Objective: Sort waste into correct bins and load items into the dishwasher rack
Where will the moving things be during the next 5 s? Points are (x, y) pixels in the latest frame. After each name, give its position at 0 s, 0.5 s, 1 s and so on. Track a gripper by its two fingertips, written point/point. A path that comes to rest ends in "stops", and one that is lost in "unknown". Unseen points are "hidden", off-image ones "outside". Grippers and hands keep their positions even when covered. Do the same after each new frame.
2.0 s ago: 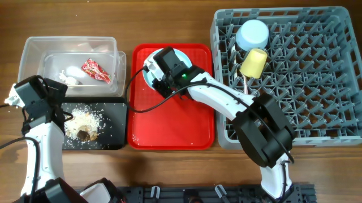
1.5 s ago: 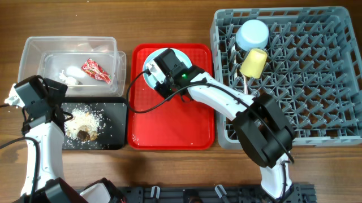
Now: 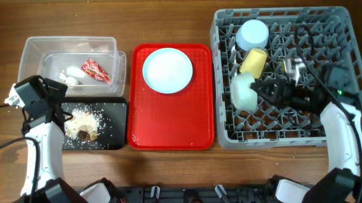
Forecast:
light blue plate: (167, 70) (167, 70) (167, 70) (167, 70) (167, 70) (167, 74) (166, 77) (165, 90) (163, 94) stops
pale green bowl: (244, 91) (251, 98) (259, 105) stops
robot's right gripper: (252, 85)/(251, 85) (265, 93)/(265, 94) (275, 96)/(280, 103) (266, 59)/(275, 63) (175, 64)/(175, 64) (165, 76)/(166, 76) (165, 90)/(165, 90) (158, 111)/(159, 110) (153, 89)/(158, 86) (163, 76)/(172, 70) (170, 72)/(180, 66)

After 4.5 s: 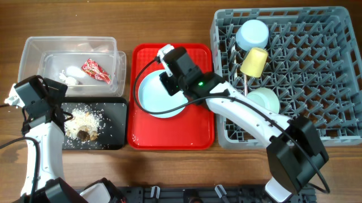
light blue plate: (163, 94) (164, 94) (164, 86) (164, 79) (170, 71) (202, 65) (235, 58) (236, 68) stops
robot's right gripper: (163, 76)/(172, 70) (170, 72)/(180, 66) (173, 79)/(182, 73) (180, 81)/(180, 80) (205, 36)/(206, 36) (272, 31)/(272, 31) (257, 45)/(257, 45) (249, 58)/(249, 58) (237, 59)/(249, 53) (246, 46)/(282, 39) (241, 54)/(275, 45)

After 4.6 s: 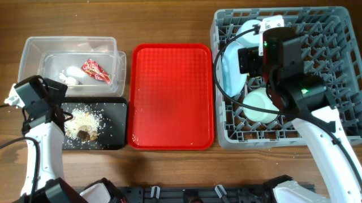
robot's right gripper: (245, 51)/(281, 43) (240, 54)/(275, 45) (240, 54)/(274, 45) (240, 54)/(274, 45) (256, 53)/(297, 46) (325, 109)/outside (299, 148)/(344, 143) (297, 162)/(341, 155) stops

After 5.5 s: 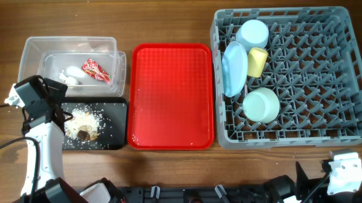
robot's left gripper: (41, 111)/(53, 85) (41, 111)/(53, 85) (41, 111)/(53, 85) (41, 111)/(53, 85) (41, 111)/(53, 85) (41, 111)/(53, 85) (42, 111)/(54, 86) (60, 104)/(79, 81) (80, 114)/(101, 101) (90, 104)/(111, 99) (91, 108)/(122, 107)
robot's right gripper: (297, 163)/(341, 157) (314, 115)/outside (245, 101)/(283, 82) (235, 112)/(266, 96) (238, 112)/(268, 101) stops

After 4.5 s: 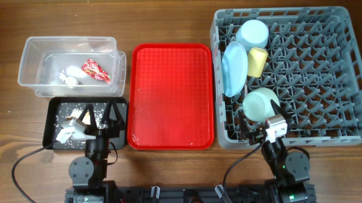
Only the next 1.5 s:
robot's left gripper: (90, 104)/(111, 99) (91, 108)/(122, 107) (88, 107)/(120, 108) (87, 107)/(119, 108)

